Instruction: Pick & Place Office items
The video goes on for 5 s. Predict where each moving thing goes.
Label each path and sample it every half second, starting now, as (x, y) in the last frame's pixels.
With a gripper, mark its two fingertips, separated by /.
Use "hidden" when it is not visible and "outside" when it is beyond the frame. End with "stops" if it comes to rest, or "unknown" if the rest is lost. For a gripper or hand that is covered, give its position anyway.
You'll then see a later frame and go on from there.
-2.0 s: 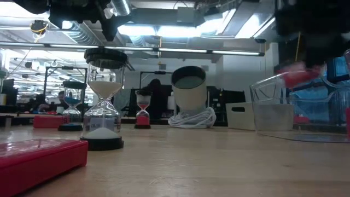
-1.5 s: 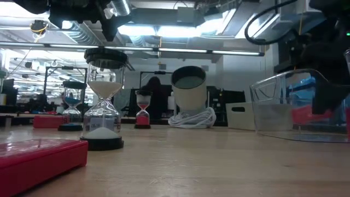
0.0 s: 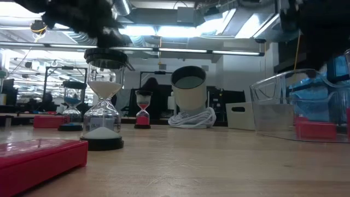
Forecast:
red rectangular box: (51, 121) (51, 121) (51, 121) (51, 121) (51, 121) (55, 116) hidden hidden (170, 25) (178, 28) (179, 30)
robot's left gripper: (128, 45)/(126, 31) (73, 76)/(74, 69) (53, 92)/(49, 88) (51, 108)/(49, 111) (44, 121)/(39, 126) (47, 119)/(44, 121) (81, 84)/(83, 85) (137, 40)/(141, 42) (170, 31)/(177, 34) (175, 36)/(183, 37) (178, 40)/(185, 38)
robot's right gripper: (307, 74)/(311, 78) (282, 53)/(287, 58) (279, 55)/(283, 58) (279, 56)/(282, 58) (279, 56)/(282, 58) (279, 56)/(282, 58) (246, 40)/(260, 54) (202, 16)/(215, 38) (193, 4)/(202, 27) (180, 17)/(191, 34) (175, 20)/(187, 36)

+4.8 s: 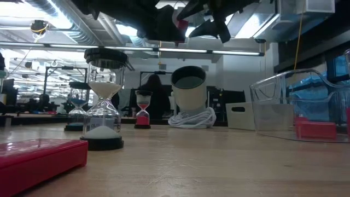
red rectangular box: (179, 30) (179, 31) (179, 31) (179, 31) (179, 32) (179, 33) (179, 33) (180, 34) (200, 38) (249, 39) (312, 60)
robot's left gripper: (176, 39)/(184, 38) (178, 38)/(186, 35) (179, 37)/(187, 34) (179, 38)/(187, 35) (178, 38)/(186, 35) (176, 39)/(184, 36) (175, 39)/(184, 37) (176, 40)/(187, 36) (168, 35)/(180, 29) (154, 56)/(167, 50) (151, 59)/(164, 54)
robot's right gripper: (177, 18)/(188, 35) (175, 24)/(187, 37) (173, 23)/(183, 34) (176, 25)/(183, 33) (176, 25)/(182, 33) (176, 26)/(181, 34) (176, 28)/(182, 35) (175, 28)/(180, 35) (194, 40)/(199, 45) (246, 29)/(249, 37) (309, 56)/(314, 61)

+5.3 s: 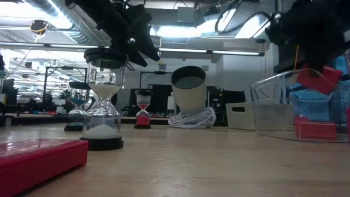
red rectangular box: (319, 78) (327, 101) (317, 104) (305, 107) (299, 109) (291, 111) (287, 120) (285, 124) stops
robot's left gripper: (146, 65)/(158, 60) (144, 62)/(155, 58) (140, 67)/(150, 65) (138, 68)/(149, 67) (138, 68)/(149, 67) (138, 68)/(149, 67) (138, 68)/(149, 67) (140, 72)/(147, 69) (121, 76)/(129, 75) (123, 78)/(133, 79) (135, 87)/(144, 84)
robot's right gripper: (316, 77)/(320, 78) (324, 101)/(325, 98) (314, 104)/(316, 101) (300, 106)/(303, 103) (295, 109)/(297, 106) (289, 111)/(291, 108) (290, 112)/(293, 107) (283, 72)/(286, 67) (271, 55)/(273, 53) stops

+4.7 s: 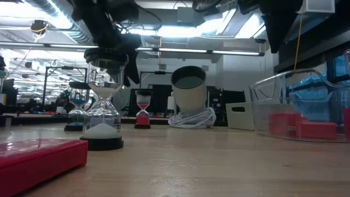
hourglass with red sand: (143, 109) (143, 109) (143, 109) (144, 109) (152, 105) (184, 98) (204, 109) (206, 108) (204, 108) stops
robot's left gripper: (129, 86)/(138, 83) (138, 85)/(147, 82) (147, 96)/(153, 98) (148, 99)/(153, 99) (156, 95)/(159, 93) (189, 87)/(195, 83) (213, 94)/(219, 95) (209, 95)/(217, 95) (176, 63)/(177, 59) (133, 20)/(135, 11) (113, 28)/(116, 21)
robot's right gripper: (273, 53)/(274, 52) (273, 53)/(273, 52) (272, 53)/(272, 52) (271, 53)/(272, 52) (271, 53)/(272, 52) (271, 53)/(272, 52) (271, 53)/(273, 52) (270, 53)/(272, 52) (254, 50)/(256, 52) (210, 32)/(208, 41) (201, 46)/(191, 60)

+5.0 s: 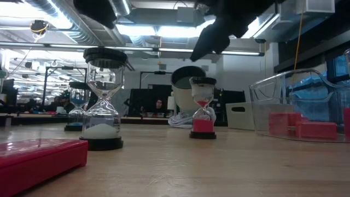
hourglass with red sand: (203, 108) (203, 108) (203, 108) (209, 86) (217, 53) hidden hidden hidden hidden hidden hidden
robot's left gripper: (113, 28)/(116, 21) (111, 35)/(115, 30) (112, 34)/(116, 30) (112, 34)/(116, 30) (112, 34)/(116, 30) (114, 31)/(120, 29) stops
robot's right gripper: (201, 46)/(191, 60) (193, 79)/(188, 86) (195, 95)/(192, 98) (195, 88)/(195, 95) (238, 1)/(238, 25) outside outside outside outside outside outside

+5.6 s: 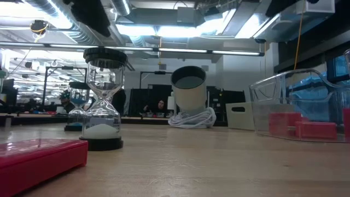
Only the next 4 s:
hourglass with blue sand: (78, 107) (78, 107) (78, 107) (78, 107) (78, 107) (78, 107) (83, 99) hidden hidden
robot's left gripper: (109, 36)/(109, 28) (86, 54)/(91, 51) (81, 78)/(89, 79) (84, 81)/(92, 81) (85, 81)/(93, 81) (82, 94)/(89, 94) (83, 93)/(89, 93) (113, 49)/(120, 42) outside
robot's right gripper: outside/(269, 16) (252, 14)/(254, 30) (246, 13)/(247, 32) (241, 17)/(242, 33) (244, 16)/(243, 34) (243, 17)/(243, 34) (236, 18)/(239, 33) (210, 4)/(219, 19) outside

